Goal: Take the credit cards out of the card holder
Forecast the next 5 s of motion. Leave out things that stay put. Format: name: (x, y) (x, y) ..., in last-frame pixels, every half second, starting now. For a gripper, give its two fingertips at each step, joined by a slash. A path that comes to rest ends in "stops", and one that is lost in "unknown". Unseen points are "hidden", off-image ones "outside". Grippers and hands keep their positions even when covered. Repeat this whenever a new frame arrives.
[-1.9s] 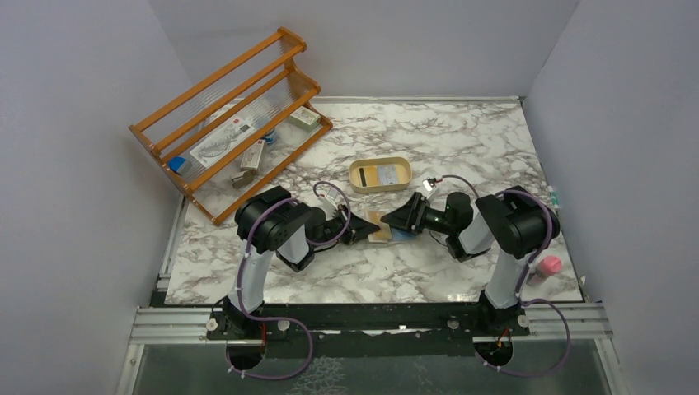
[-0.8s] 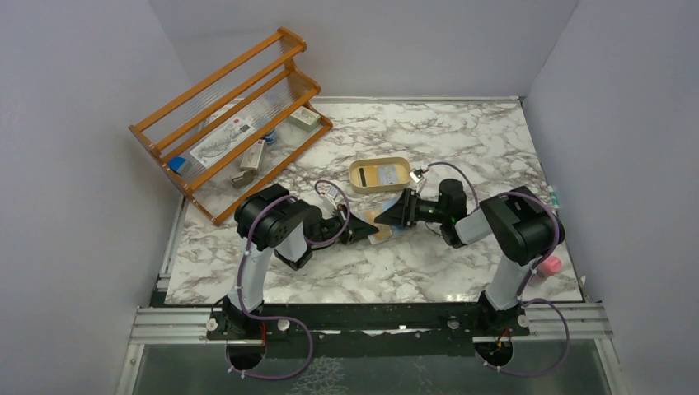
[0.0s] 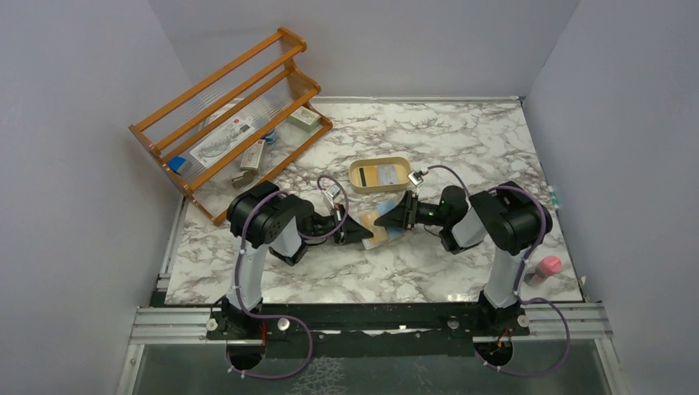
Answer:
beige card holder with blue sleeves: (382, 224) (379, 227) (370, 229) (361, 253) (353, 272) stops
gold credit card: (374, 228) (372, 230) (368, 239) (358, 256) (349, 270) stops
robot's left gripper: (373, 232)/(373, 232) (372, 237)/(372, 237) (371, 240)/(374, 236) (363, 224)/(369, 218) (351, 216)/(357, 210) (337, 216)/(346, 211) (323, 222)/(335, 217) (315, 236)/(327, 231) (325, 250)/(332, 248) stops
robot's right gripper: (373, 223)/(375, 223) (367, 233)/(371, 231) (360, 236)/(362, 235) (364, 263)/(364, 267) (366, 258)/(366, 260) (364, 251)/(369, 251) (362, 252)/(371, 251) (358, 269)/(371, 271) (347, 271)/(360, 274) stops

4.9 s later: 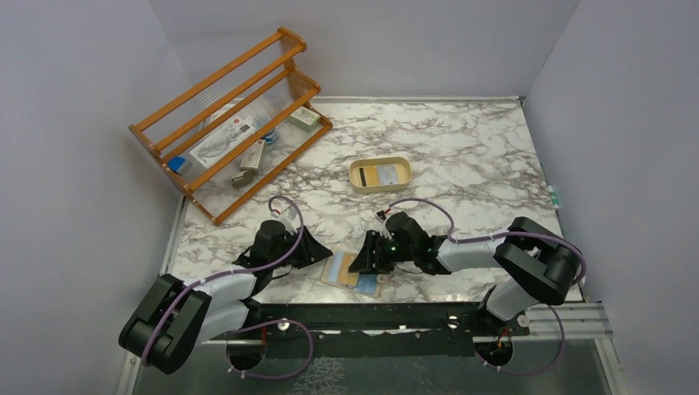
beige card holder with blue sleeves: (352, 273) (350, 272) (349, 272) (350, 271) (350, 265) (350, 250) (349, 246) (350, 244) stops
gold credit card: (348, 271) (346, 269) (344, 268) (341, 268) (340, 261) (338, 248) (345, 245) (354, 228) (364, 186) (368, 169) (367, 175)
grey card with black stripe: (339, 268) (337, 268) (335, 267) (335, 267) hidden hidden (336, 244) (337, 243) stops
robot's right gripper: (350, 268)/(359, 270) (349, 266)/(356, 268) (347, 265)/(352, 266) (347, 265)/(348, 266) (348, 260)/(348, 260) (345, 245)/(345, 245) (351, 243)/(351, 243) (364, 240)/(364, 240) (376, 182)/(376, 182) (374, 170)/(374, 170) (373, 176)/(373, 177)

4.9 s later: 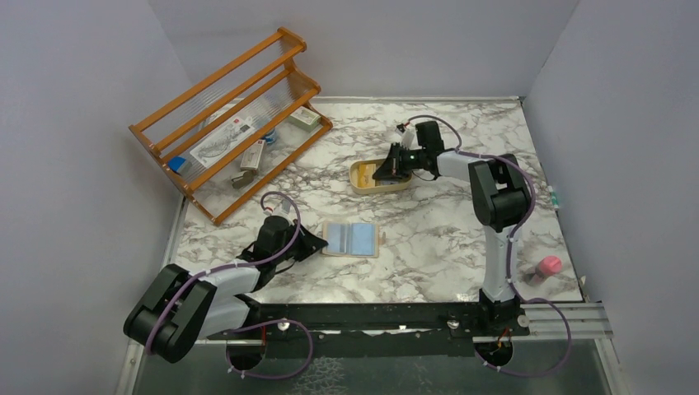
robot's right gripper: (374, 177)/(374, 177) (369, 167)/(382, 171) (332, 180)/(351, 173) (321, 227)/(341, 217) (323, 225)/(344, 215) (326, 228)/(347, 219) (330, 231)/(351, 221) (339, 233)/(360, 223) stops

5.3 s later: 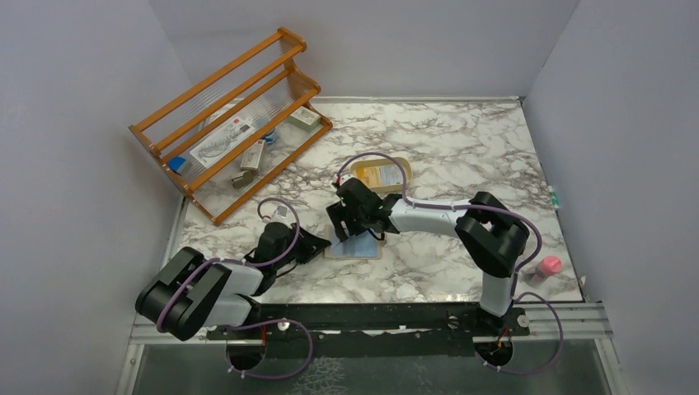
beige card holder with blue sleeves: (354, 242) (356, 245) (354, 246) (352, 242) (350, 237) (349, 234) (347, 233) (346, 232) (345, 232) stops
grey card with black stripe: (342, 242) (344, 243) (342, 242) (340, 239) (338, 235) (337, 233) (335, 233) (334, 232) (334, 232) stops
robot's left gripper: (329, 242)/(330, 241) (330, 239)/(330, 239) (328, 238)/(328, 238) (324, 238)/(324, 238) (325, 234)/(325, 234) (324, 234)/(324, 234) (323, 232)/(323, 232) (322, 233)/(322, 233) stops
robot's right gripper: (338, 235)/(358, 224) (344, 237)/(364, 226) (371, 247)/(395, 233) (346, 222)/(370, 213) (326, 243)/(343, 243) (335, 237)/(354, 240) (327, 235)/(343, 241) (333, 234)/(347, 242) (328, 231)/(340, 240) (323, 228)/(334, 237) (314, 226)/(325, 235)

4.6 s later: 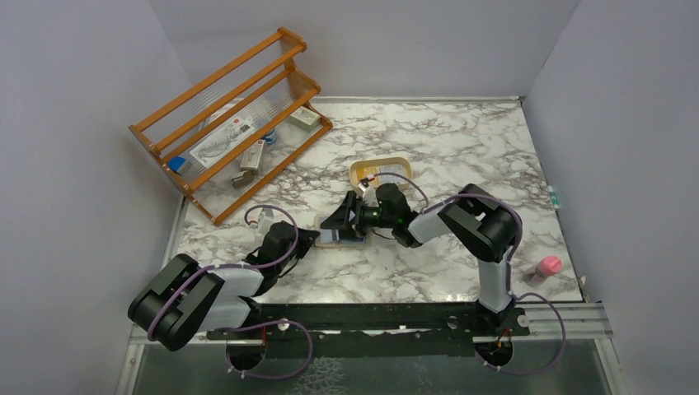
grey card with black stripe: (330, 230) (329, 229) (332, 230) (335, 230) (338, 230) (341, 229) (348, 229) (386, 177) stops
robot's right gripper: (321, 226)/(331, 235) (313, 226)/(324, 234) (318, 228)/(328, 237) (324, 228)/(333, 236) (334, 233)/(341, 237) (343, 234)/(346, 236) (358, 236)/(358, 236) (390, 187)/(390, 187) (398, 184)/(398, 184) (398, 179)/(402, 180) (398, 153)/(412, 156)

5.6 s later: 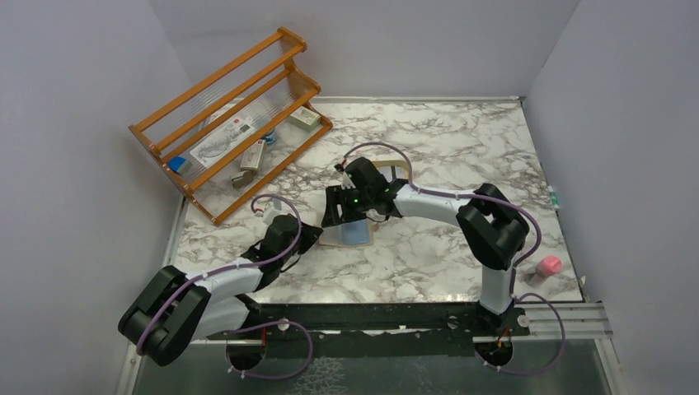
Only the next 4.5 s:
robot's left gripper: (320, 229)/(320, 229) (321, 229)/(321, 229) (321, 229)/(321, 229) (319, 232)/(322, 229) (319, 233)/(320, 232) (320, 233)/(320, 233) (319, 233)/(319, 233) (319, 232)/(319, 232) (323, 234)/(324, 232) (335, 233)/(336, 232)

